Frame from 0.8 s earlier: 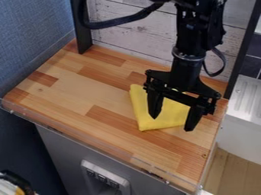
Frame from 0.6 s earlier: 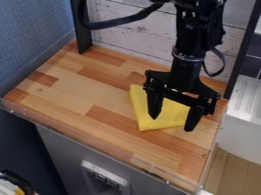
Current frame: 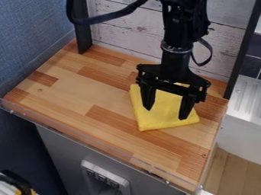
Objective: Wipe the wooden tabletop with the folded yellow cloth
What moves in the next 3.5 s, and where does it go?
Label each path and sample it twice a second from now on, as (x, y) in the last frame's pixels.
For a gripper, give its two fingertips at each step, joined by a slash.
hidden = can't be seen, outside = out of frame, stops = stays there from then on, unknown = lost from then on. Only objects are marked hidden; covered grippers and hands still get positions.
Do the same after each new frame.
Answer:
folded yellow cloth: (162, 106) (162, 106) (162, 106) (162, 106) (162, 106) (159, 105) (155, 104) (151, 103)
black robot gripper: (148, 110)/(182, 119) (151, 101)/(182, 108) (156, 98)/(175, 103) (161, 103)/(171, 105) (167, 111)/(171, 111) (155, 100)/(164, 102) (132, 78)/(148, 81) (109, 56)/(133, 60)

